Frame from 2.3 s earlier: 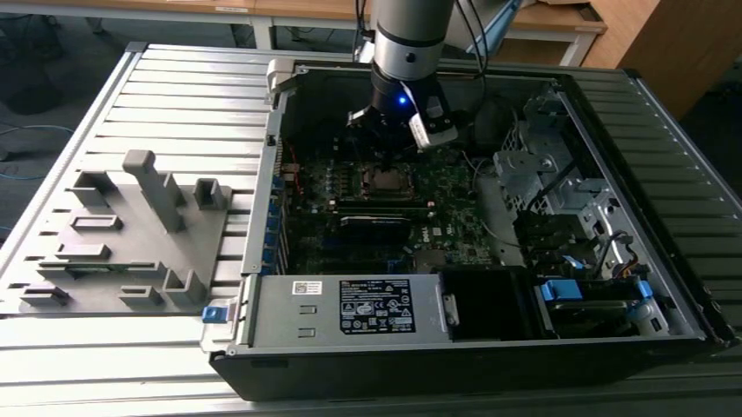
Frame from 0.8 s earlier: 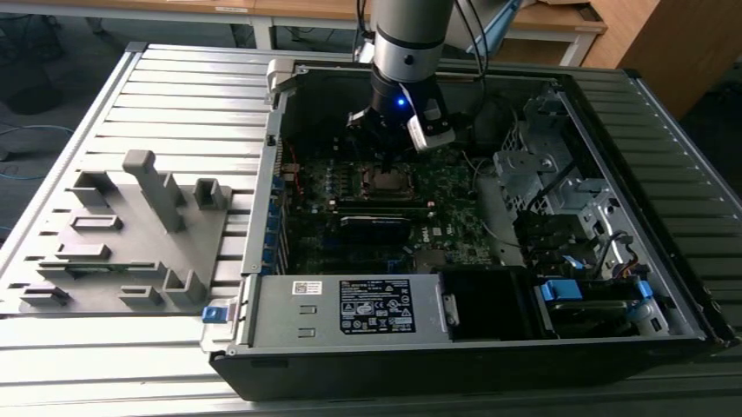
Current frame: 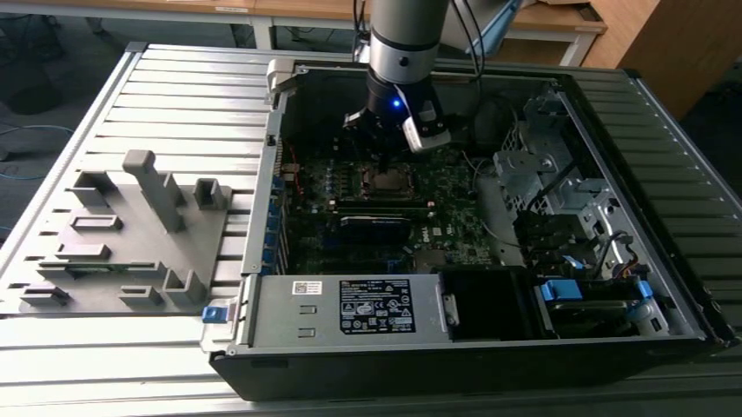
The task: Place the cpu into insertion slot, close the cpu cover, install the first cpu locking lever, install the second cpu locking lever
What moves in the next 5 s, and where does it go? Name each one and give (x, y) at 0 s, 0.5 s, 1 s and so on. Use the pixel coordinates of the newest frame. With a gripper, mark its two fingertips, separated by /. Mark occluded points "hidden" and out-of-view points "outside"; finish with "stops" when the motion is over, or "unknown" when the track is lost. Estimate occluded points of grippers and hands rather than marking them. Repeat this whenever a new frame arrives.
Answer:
gripper: (387, 171)/(386, 171) (383, 172)/(383, 172) (381, 174)/(381, 174) (378, 175)/(377, 175) (376, 177)/(376, 177) stops

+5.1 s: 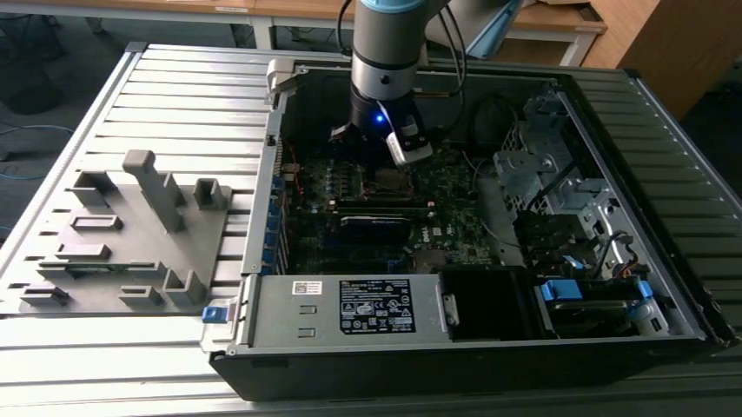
gripper: (374, 181)/(373, 181) (374, 181)/(373, 181) (374, 182)/(373, 182) (374, 182)/(373, 182) (374, 182)/(373, 182) (374, 179)/(374, 179) (374, 176)/(374, 176) (374, 172)/(374, 172) (374, 172)/(374, 172) (379, 172)/(378, 172) (388, 172)/(388, 172)

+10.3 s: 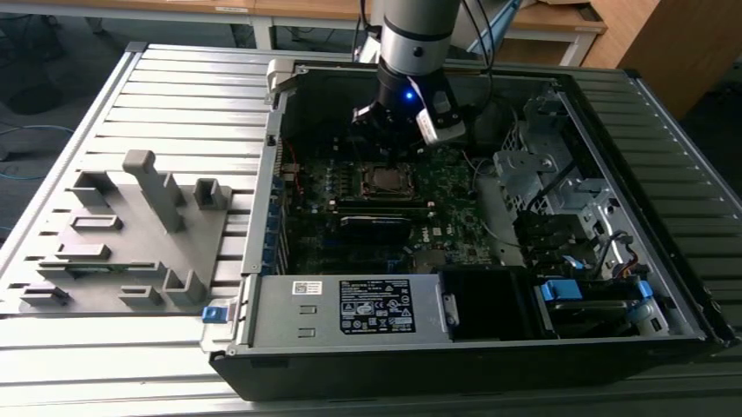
gripper: (394, 166)/(394, 166) (395, 164)/(394, 164) (395, 163)/(394, 163) (395, 163)/(394, 163) (392, 163)/(392, 163) (388, 163)/(388, 163) (385, 163)/(384, 163) (382, 163)/(382, 163) stops

